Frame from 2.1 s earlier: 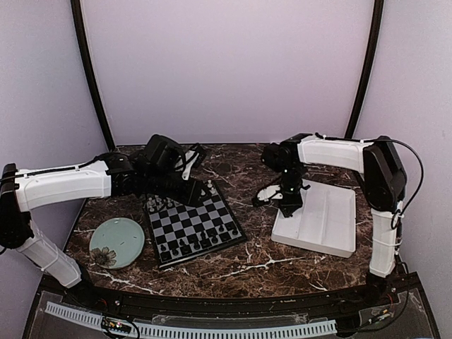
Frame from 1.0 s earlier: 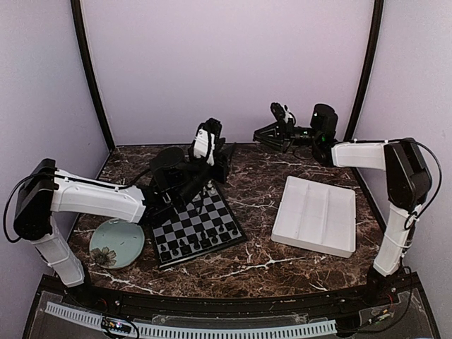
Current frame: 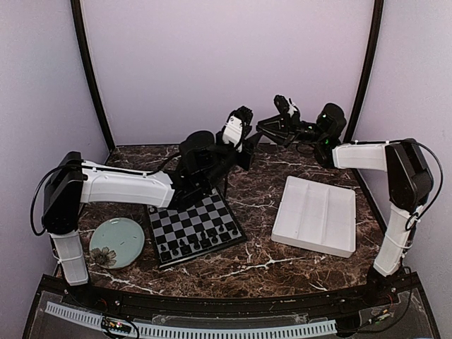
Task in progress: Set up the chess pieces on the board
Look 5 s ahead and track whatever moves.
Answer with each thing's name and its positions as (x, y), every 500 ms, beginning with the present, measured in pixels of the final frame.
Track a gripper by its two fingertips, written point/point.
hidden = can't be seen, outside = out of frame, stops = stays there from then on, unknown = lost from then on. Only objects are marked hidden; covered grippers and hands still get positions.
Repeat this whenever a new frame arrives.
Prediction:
black chess pawn: (258, 130) (258, 138) (250, 204) (250, 205) (250, 205) (250, 205) (250, 204) (253, 200) (256, 195) (258, 190) (258, 183)
robot's left gripper: (252, 129)/(262, 134) (252, 129)/(261, 134) (224, 134)/(237, 139) (207, 153)/(217, 155) (190, 150)/(200, 151) (184, 154)/(194, 155) (182, 156)/(192, 157) (182, 157)/(193, 158) (194, 166)/(204, 168) (222, 186)/(230, 191) (244, 182)/(251, 189)
robot's right gripper: (259, 125)/(257, 129) (261, 127)/(260, 131) (276, 139)/(278, 141) (266, 191)/(267, 184) (261, 204)/(258, 195) (255, 207)/(251, 197) (250, 210)/(247, 203) (250, 210)/(248, 205) (260, 199)/(260, 198) (257, 195)/(258, 198) (259, 179)/(258, 184)

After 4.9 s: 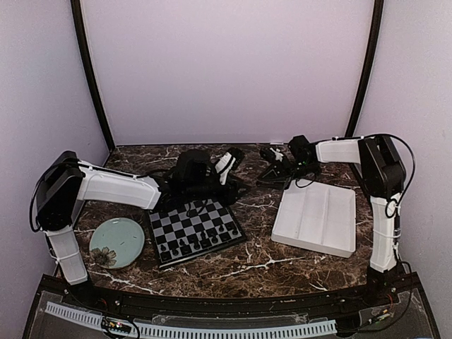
black chess pawn: (258, 183) (257, 179) (257, 179) (257, 179) (256, 179) (256, 179) (256, 179) (256, 179) (255, 178) (246, 177) (195, 210)
robot's left gripper: (243, 182)/(250, 189) (256, 176)/(262, 183) (258, 175)/(264, 181) (257, 175)/(264, 182) (258, 177)/(262, 182) (258, 179)/(262, 183) (257, 177)/(263, 184) (256, 179)/(259, 183) (255, 178)/(258, 181) (244, 176)/(246, 179) (189, 210)/(191, 212)
robot's right gripper: (259, 179)/(258, 184) (259, 176)/(258, 181) (260, 176)/(259, 181) (257, 178)/(257, 183) (258, 178)/(257, 183) (258, 179)/(257, 184) (258, 178)/(257, 183) (258, 178)/(257, 183) (259, 174)/(257, 182) (266, 168)/(265, 172) (269, 174)/(268, 177)

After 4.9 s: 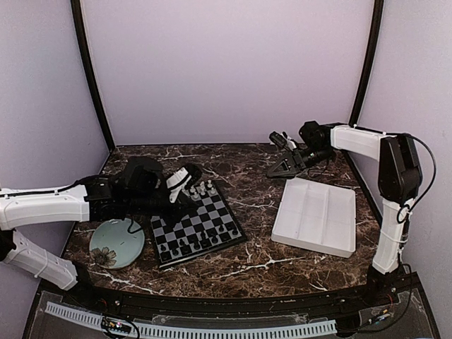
black chess pawn: (197, 208) (179, 225) (173, 238) (173, 244) stops
robot's left gripper: (196, 205)/(197, 207) (172, 228)/(173, 230) (172, 228)/(174, 229) (170, 226)/(176, 229) (168, 227)/(175, 231) (169, 228)/(174, 231) (171, 229)/(173, 230) (171, 230)/(173, 231) (170, 241)/(172, 242) (170, 243)/(174, 246) (168, 208)/(177, 213)
robot's right gripper: (269, 174)/(268, 177) (269, 174)/(269, 176) (270, 172)/(269, 175) (270, 173)/(269, 175) (270, 173)/(269, 175) (270, 173)/(269, 175) (270, 172)/(269, 175) (270, 173)/(269, 175) (270, 173)/(269, 175) (270, 174)/(269, 176) (273, 161)/(273, 162)

